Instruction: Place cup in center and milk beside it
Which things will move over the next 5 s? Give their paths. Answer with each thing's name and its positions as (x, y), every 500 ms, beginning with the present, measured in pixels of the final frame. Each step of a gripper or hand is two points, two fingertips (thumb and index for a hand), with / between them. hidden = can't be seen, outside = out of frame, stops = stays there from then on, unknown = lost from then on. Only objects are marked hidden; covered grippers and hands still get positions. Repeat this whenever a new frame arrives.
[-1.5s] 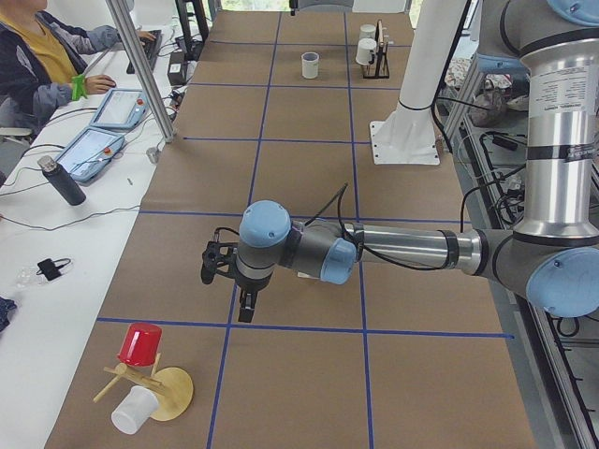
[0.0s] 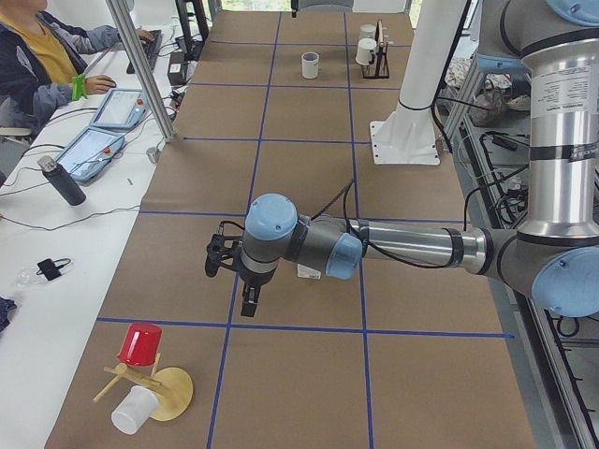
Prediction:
white mug: (310, 65) (310, 65) (310, 65) (310, 65) (310, 65) (310, 65) (310, 65) (309, 65) (307, 67) (304, 78) (301, 106)
hand on the right: (143, 41)/(155, 37) (143, 41)/(155, 37) (143, 41)/(155, 37) (143, 41)/(154, 37) (141, 40)/(150, 38) (130, 44)/(138, 44) (125, 47)/(133, 47) (137, 43)/(148, 40) (144, 41)/(157, 36) stops
robot's right gripper: (297, 20)/(299, 15) (299, 24)/(299, 18) (300, 31)/(298, 26) (304, 45)/(299, 39) (308, 51)/(302, 44) (310, 58)/(304, 51) (311, 60)/(305, 54) (309, 59)/(307, 57) (308, 57)/(307, 57) (303, 70)/(303, 70) (301, 98)/(301, 97)

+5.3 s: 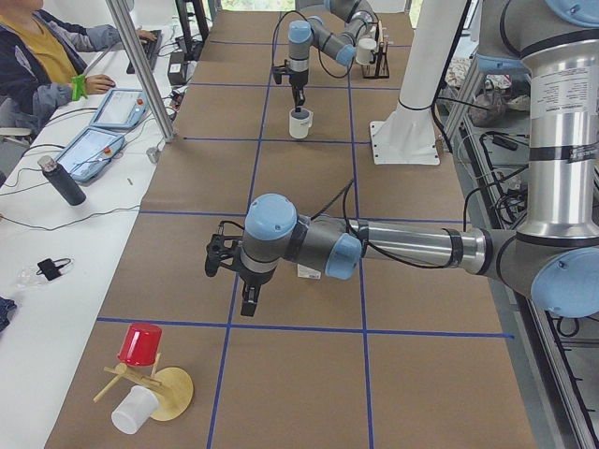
hand on the left: (109, 80)/(116, 84) (109, 80)/(116, 84) (108, 79)/(115, 84) (86, 77)/(91, 81) (63, 61)/(65, 62) (37, 21)/(33, 17) (27, 7)/(22, 2) (26, 7)/(21, 2) (27, 9)/(22, 4) (36, 20)/(31, 15) (45, 31)/(41, 27)
hand on the right: (144, 41)/(156, 37) (134, 31)/(146, 25) (124, 22)/(135, 14) (105, 28)/(114, 22) (91, 34)/(99, 28) (87, 39)/(94, 34) (85, 41)/(93, 36) (85, 42)/(93, 36) (85, 43)/(93, 37) (87, 46)/(95, 41) (89, 50)/(97, 45)
robot's left gripper: (246, 309)/(252, 275) (246, 309)/(252, 275) (246, 308)/(252, 274) (246, 307)/(252, 274) (241, 298)/(245, 264) (247, 260)/(246, 229) (263, 243)/(249, 215) (287, 235)/(274, 209) (289, 242)/(291, 215) (290, 238)/(295, 213) (295, 241)/(300, 216)
robot's right gripper: (299, 114)/(299, 113) (293, 123)/(293, 123) (291, 124)/(290, 121) (293, 121)/(289, 110) (291, 91)/(289, 83) (288, 73)/(285, 64) (289, 69)/(286, 59) stops

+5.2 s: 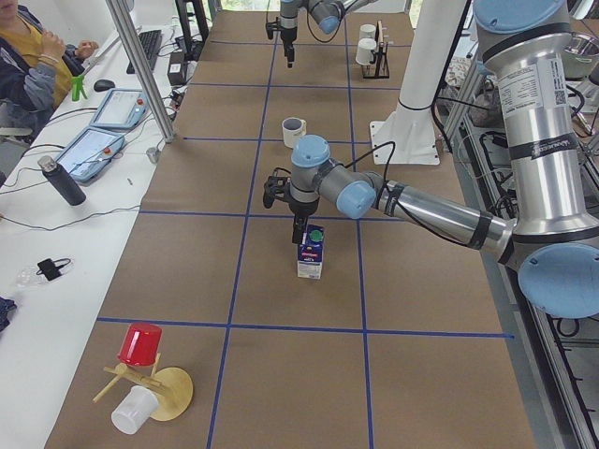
blue and white milk carton: (310, 252) (310, 252) (310, 252) (310, 252) (310, 252) (310, 252) (304, 220) (299, 188) (296, 162) (296, 146) (291, 143)
hand on the left: (49, 36)/(44, 31) (51, 39)/(47, 34) (52, 42)/(50, 37) (54, 44)/(52, 39) (54, 45)/(53, 39) (55, 45)/(53, 39) (58, 52)/(60, 51) (61, 59)/(66, 64) (63, 71)/(70, 77) (65, 87)/(69, 92) (66, 91)/(70, 96)
robot's left gripper: (297, 242)/(302, 217) (299, 245)/(304, 220) (299, 249)/(303, 224) (299, 250)/(303, 224) (299, 250)/(303, 225) (300, 249)/(303, 227) (300, 240)/(303, 220) (286, 186)/(288, 168) (290, 147)/(290, 134) (290, 132)/(289, 119) (281, 134)/(281, 121)

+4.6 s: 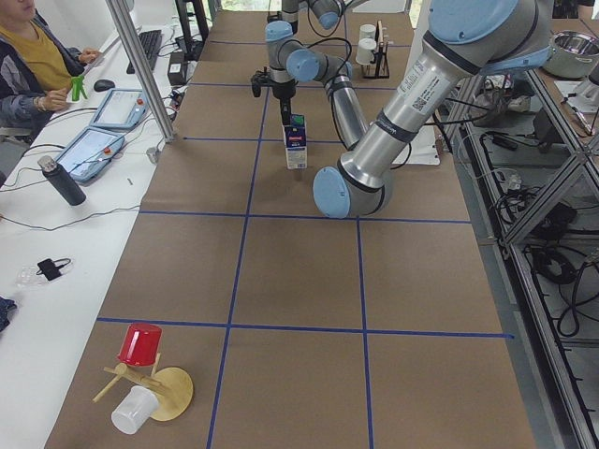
hand on the left: (66, 91)/(69, 95) (66, 91)/(70, 97) (54, 81)/(57, 84) (34, 63)/(34, 62) (13, 45)/(12, 41) (4, 35)/(2, 28) (5, 31)/(5, 23) (5, 27)/(7, 18) (16, 38)/(19, 31) (38, 68)/(44, 67) (58, 91)/(64, 96)
hand on the right: (93, 58)/(101, 53) (93, 59)/(102, 54) (86, 66)/(95, 62) (75, 77)/(83, 74) (63, 88)/(71, 86) outside outside outside outside outside outside
robot's left gripper: (288, 132)/(288, 119) (280, 134)/(280, 121) (281, 133)/(281, 120) (283, 133)/(283, 120) (281, 122)/(282, 105) (265, 139)/(268, 120) (240, 202)/(252, 182) (237, 274)/(252, 248) (248, 304)/(261, 276) (258, 291)/(266, 262) (258, 296)/(268, 267)
robot's right gripper: (293, 62)/(290, 50) (292, 61)/(290, 50) (293, 61)/(290, 50) (293, 61)/(290, 50) (292, 61)/(290, 50) (287, 54)/(286, 42) (285, 42)/(283, 32) (284, 36)/(282, 27) (282, 36)/(281, 29) (279, 33)/(279, 26) (282, 27)/(279, 20)

